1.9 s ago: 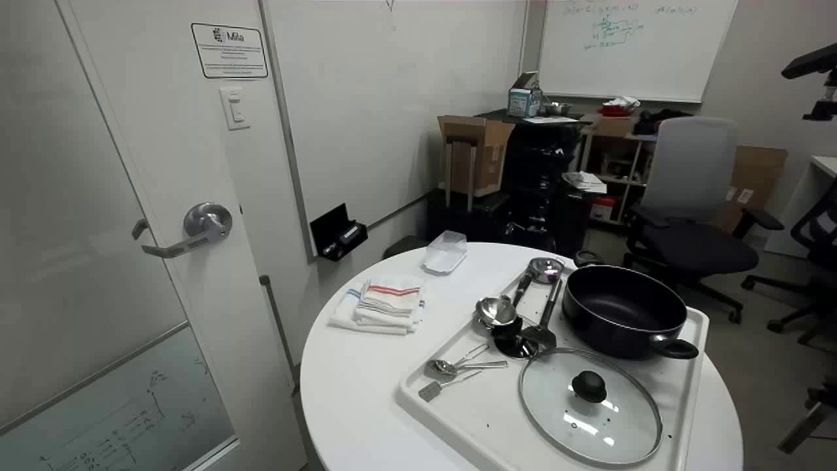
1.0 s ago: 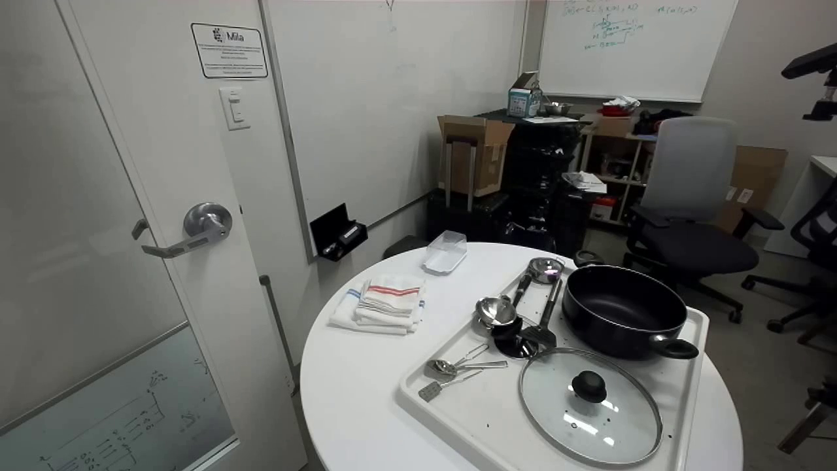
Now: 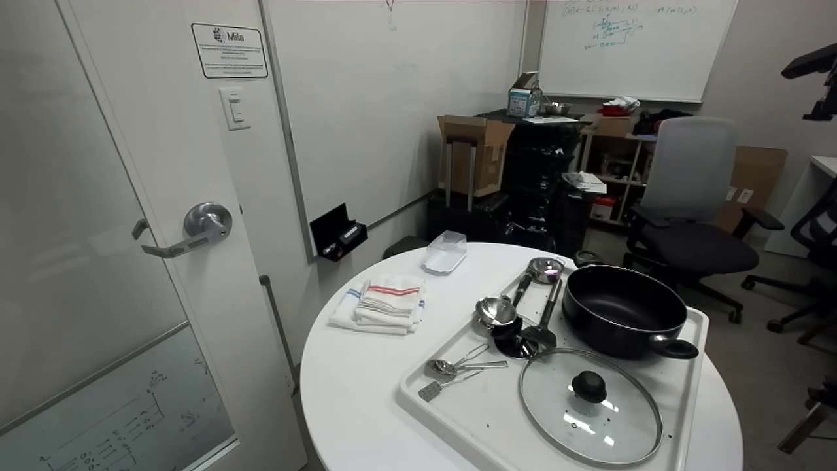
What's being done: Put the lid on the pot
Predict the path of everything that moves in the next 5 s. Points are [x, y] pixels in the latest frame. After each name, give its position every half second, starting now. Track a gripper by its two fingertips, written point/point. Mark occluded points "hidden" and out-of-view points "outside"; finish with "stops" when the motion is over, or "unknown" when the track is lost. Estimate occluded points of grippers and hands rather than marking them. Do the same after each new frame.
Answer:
gripper: [830, 110]/outside [787, 164]/[808, 179] [741, 218]/[755, 245] [699, 271]/[705, 303] [660, 308]/[660, 343] [627, 336]/[625, 373] [598, 351]/[594, 388] [578, 360]/[573, 397] [584, 363]/[579, 400] [592, 368]/[586, 403] [590, 376]/[586, 397]

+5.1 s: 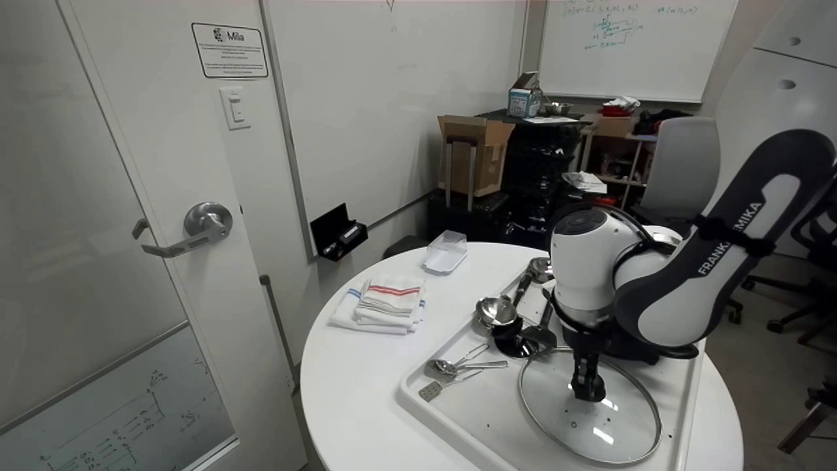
glass lid with black knob: [588, 406] [596, 409] [610, 404] [621, 368] [627, 317] [635, 286] [634, 276] [631, 278] [631, 281] [631, 284] [632, 288]
gripper: [590, 376]/[586, 397] [593, 378]/[590, 399] [607, 373]/[605, 395] [619, 340]/[617, 360] [627, 290]/[621, 304] [640, 262]/[630, 273] [641, 255]/[628, 264] [636, 257]/[622, 266] [639, 268]/[624, 276] stops

